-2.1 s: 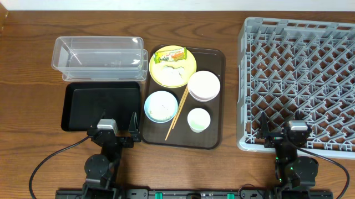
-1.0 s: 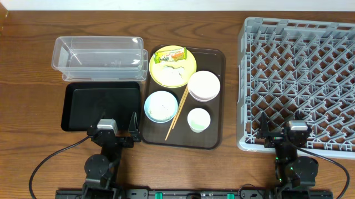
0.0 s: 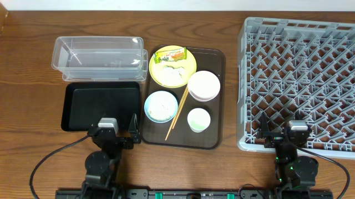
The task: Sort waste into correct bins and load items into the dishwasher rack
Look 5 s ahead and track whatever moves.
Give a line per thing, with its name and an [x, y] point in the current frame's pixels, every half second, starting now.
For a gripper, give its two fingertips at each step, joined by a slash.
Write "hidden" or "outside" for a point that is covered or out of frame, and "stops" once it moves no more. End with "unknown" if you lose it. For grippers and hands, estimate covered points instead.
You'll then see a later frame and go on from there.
crumpled white tissue: [172, 75] [172, 75] [172, 75] [172, 75] [172, 75] hidden hidden [131, 46] [123, 56] [118, 64] [118, 64]
robot's left gripper: [105, 116]/[133, 115] [105, 107]/[134, 106] [112, 108]/[140, 108] [126, 63]/[153, 65] [157, 61]/[180, 67] [162, 73]/[178, 77] [169, 72]/[170, 72] [125, 49]/[127, 49] [119, 40]/[138, 40] [155, 25]/[176, 34] [165, 43]/[181, 53]
robot's right gripper: [263, 113]/[295, 113] [269, 102]/[301, 103] [267, 95]/[299, 96] stops

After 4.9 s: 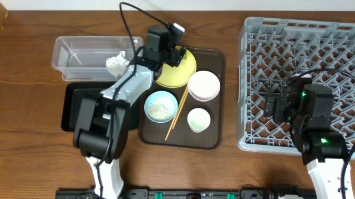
green and orange snack wrapper: [170, 55] [171, 56] [171, 56] hidden hidden hidden [124, 63] stops
robot's left gripper: [164, 40]/[181, 49] [165, 48]/[180, 58] [164, 54]/[178, 63] [169, 66]/[170, 66] [162, 54]/[162, 54] [114, 52]/[115, 52] [108, 54]/[125, 53] [146, 83]/[168, 86] [167, 101]/[182, 104] [173, 107]/[180, 109] [177, 108]/[177, 108]

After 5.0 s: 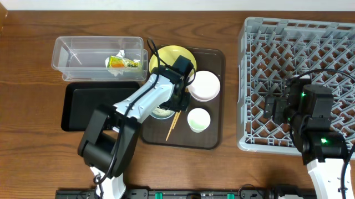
light blue bowl: [162, 104] [151, 92] [125, 95] [114, 95] [110, 94] [109, 94] [106, 91] [106, 88] [111, 80] [153, 93] [157, 103]
leftover rice: [161, 108] [149, 96] [122, 101] [109, 111] [104, 115] stops
robot's left gripper: [177, 108]/[177, 108] [162, 91]/[162, 91] [133, 93]/[133, 93] [108, 89]/[108, 89] [104, 88]/[104, 87] [104, 90]/[104, 90] [101, 84]/[101, 84] [99, 82]/[99, 82] [109, 74]/[109, 73] [162, 91]/[163, 91] [171, 106]/[171, 106]

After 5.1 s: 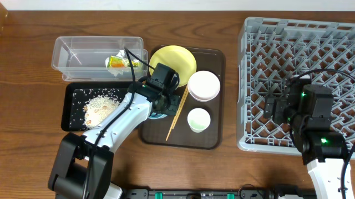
white cup: [199, 120] [199, 120] [199, 120] [199, 120] [203, 103] [207, 84] [211, 69] [215, 73] [219, 78] stops
robot's left gripper: [170, 106]/[171, 106] [165, 98]/[178, 101] [172, 96]/[186, 100] [183, 111]/[192, 115] [186, 107]/[186, 107] [186, 51]/[186, 51] [206, 71]/[207, 71] [214, 79]/[214, 79] [210, 79]/[210, 79] [217, 83]/[217, 83] [217, 84]/[218, 83]
robot's right gripper: [267, 97]/[298, 98] [267, 97]/[298, 98] [267, 97]/[298, 98] [267, 98]/[298, 99] [267, 94]/[299, 95] [231, 84]/[251, 73] [215, 89]/[224, 68] [215, 88]/[223, 68] [215, 88]/[224, 66] [216, 90]/[221, 71] [217, 87]/[220, 73]

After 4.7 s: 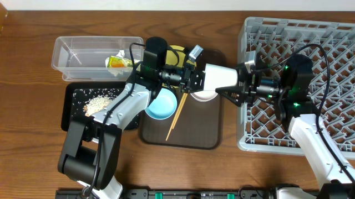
white cup: [221, 78] [220, 79] [220, 79] [220, 80] [220, 79] [222, 76] [228, 74] [250, 77] [271, 80] [308, 100] [313, 108]
robot's left gripper: [217, 84]/[218, 83] [217, 83]/[217, 83] [216, 83]/[217, 83] [216, 83]/[216, 83] [216, 83]/[217, 83] [216, 84]/[217, 83] [196, 69]/[197, 67] [167, 75]/[170, 72] [130, 86]/[137, 84] [123, 88]/[130, 86] [122, 88]/[131, 86]
robot's right gripper: [216, 88]/[220, 72] [216, 89]/[221, 70] [217, 87]/[220, 70] [217, 88]/[220, 71] [216, 90]/[220, 70] [217, 87]/[220, 72] [228, 78]/[234, 68] [236, 81]/[245, 77] [269, 87]/[286, 88] [306, 98]/[325, 105] [309, 107]/[326, 114]

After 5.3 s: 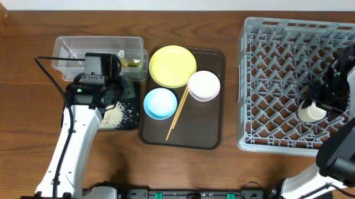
pale pink bowl: [204, 86] [204, 86] [204, 86] [204, 86] [204, 86] [204, 85] [225, 55] [263, 16] [281, 22] [272, 25] [261, 40]
robot's left gripper: [122, 88]/[131, 86] [122, 88]/[131, 86] [121, 88]/[132, 86] [118, 92]/[133, 89] [111, 98]/[129, 94] stops
robot's right gripper: [306, 108]/[322, 115] [298, 105]/[325, 116] [299, 96]/[326, 108] [260, 48]/[287, 46] [205, 72]/[225, 66] [216, 83]/[216, 83] [238, 55]/[238, 55] [307, 2]/[307, 2] [297, 27]/[297, 27] [283, 32]/[283, 32] [257, 57]/[264, 56]

